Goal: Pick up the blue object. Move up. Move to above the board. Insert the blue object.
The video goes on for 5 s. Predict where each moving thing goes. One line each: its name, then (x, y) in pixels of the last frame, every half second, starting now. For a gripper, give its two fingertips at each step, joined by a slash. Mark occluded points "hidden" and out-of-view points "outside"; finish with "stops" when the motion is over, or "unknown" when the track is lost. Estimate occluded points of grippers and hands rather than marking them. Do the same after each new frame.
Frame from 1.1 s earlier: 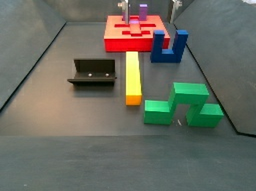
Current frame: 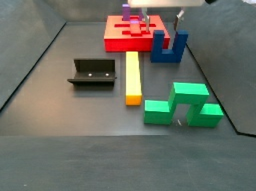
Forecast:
blue U-shaped block: (168, 47) (168, 47) (168, 47) (168, 47) (168, 47) (167, 47) (167, 47) (168, 46) (172, 31) (176, 12) hidden
robot gripper: (148, 32)/(175, 31) (145, 30)/(173, 29) (143, 31)/(171, 30) (142, 35)/(170, 34) (142, 41)/(170, 41) (149, 42)/(164, 42) (151, 41)/(163, 41) (152, 41)/(164, 41) outside outside outside

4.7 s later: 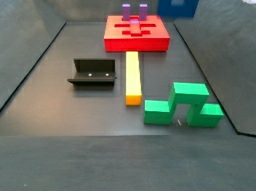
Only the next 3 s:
blue U-shaped block: (178, 5) hidden hidden (136, 1) (137, 5) (137, 12) (137, 18)

